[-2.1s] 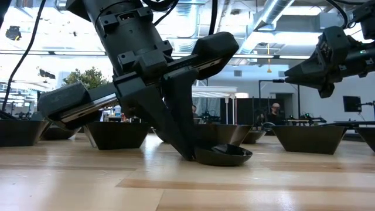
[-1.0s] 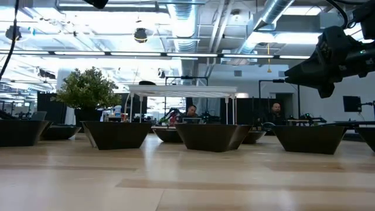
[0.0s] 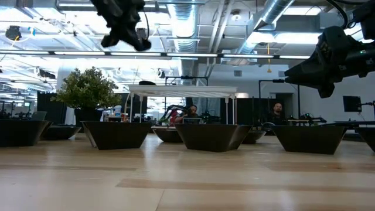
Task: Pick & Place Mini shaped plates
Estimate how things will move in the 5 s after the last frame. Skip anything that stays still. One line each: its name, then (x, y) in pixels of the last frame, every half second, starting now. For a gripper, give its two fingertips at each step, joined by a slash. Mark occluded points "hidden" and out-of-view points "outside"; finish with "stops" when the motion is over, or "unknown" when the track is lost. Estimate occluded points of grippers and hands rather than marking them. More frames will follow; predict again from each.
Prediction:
small round black dish: (143, 45) (148, 56) (146, 68) (146, 67) (144, 75) (145, 75) (147, 74) (147, 74) (149, 74) (148, 74) hidden
left gripper: (139, 49)/(142, 46) (145, 57)/(148, 55) (145, 69)/(147, 67) (145, 69)/(148, 67) (143, 76)/(146, 74) (145, 76)/(147, 74) stops

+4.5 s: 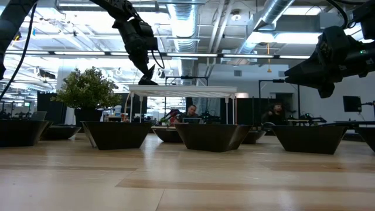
left gripper: (147, 76)/(149, 74) (147, 77)/(150, 75) (148, 77)/(150, 76) (149, 80)/(151, 78) (150, 83)/(152, 81) (150, 83)/(153, 81) (150, 83)/(153, 82) (150, 84)/(154, 82) (150, 76)/(153, 75) (151, 76)/(153, 75) (151, 79)/(153, 78)

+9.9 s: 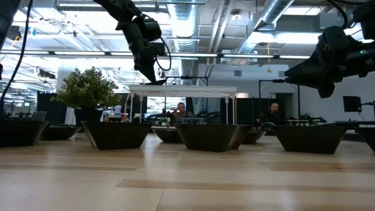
left gripper: (154, 84)/(156, 83) (149, 70)/(152, 69) (144, 56)/(147, 55) (104, 44)/(108, 42) (67, 86)/(71, 84) (47, 116)/(60, 114) (42, 128)/(58, 125) (43, 132)/(57, 129) (44, 135)/(54, 131) (47, 134)/(51, 131) (49, 131)/(53, 128)

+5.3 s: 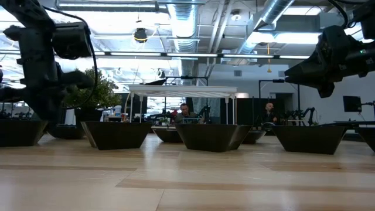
shallow black oval dish: (67, 131) (94, 90) (139, 41) (172, 24) (192, 16) (190, 22) (189, 27) stops
left gripper: (49, 129)/(53, 127) (71, 90)/(76, 86) (125, 52)/(125, 49) (159, 34)/(160, 31) (180, 25)/(180, 22) (179, 30)/(180, 27) (179, 34)/(179, 31) (179, 34)/(179, 31) (178, 34)/(179, 31) stops
right gripper: (285, 80)/(285, 73) (282, 60)/(282, 49) (282, 45)/(283, 33) (267, 25)/(268, 15) (250, 13)/(250, 5) (230, 13)/(228, 8) (211, 15)/(208, 11) (200, 21)/(196, 14) (197, 25)/(193, 18) (195, 27)/(193, 22) (195, 25)/(194, 22)

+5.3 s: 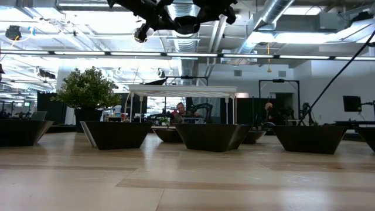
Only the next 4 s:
shallow black oval dish: (186, 25) (192, 28) (190, 35) (186, 48) (182, 63) (184, 75) (185, 78) (185, 82) (184, 85)
left gripper: (176, 30)/(178, 26) (171, 25)/(173, 21) (160, 16)/(164, 13) (147, 21)/(150, 16) (144, 21)/(146, 16) (144, 21)/(146, 16) stops
right gripper: (195, 25)/(194, 22) (199, 26)/(198, 23) (198, 35)/(197, 32) (193, 53)/(192, 49) (190, 66)/(189, 63) (192, 76)/(191, 73) (193, 79)/(192, 76) (193, 83)/(192, 80) (194, 85)/(191, 83)

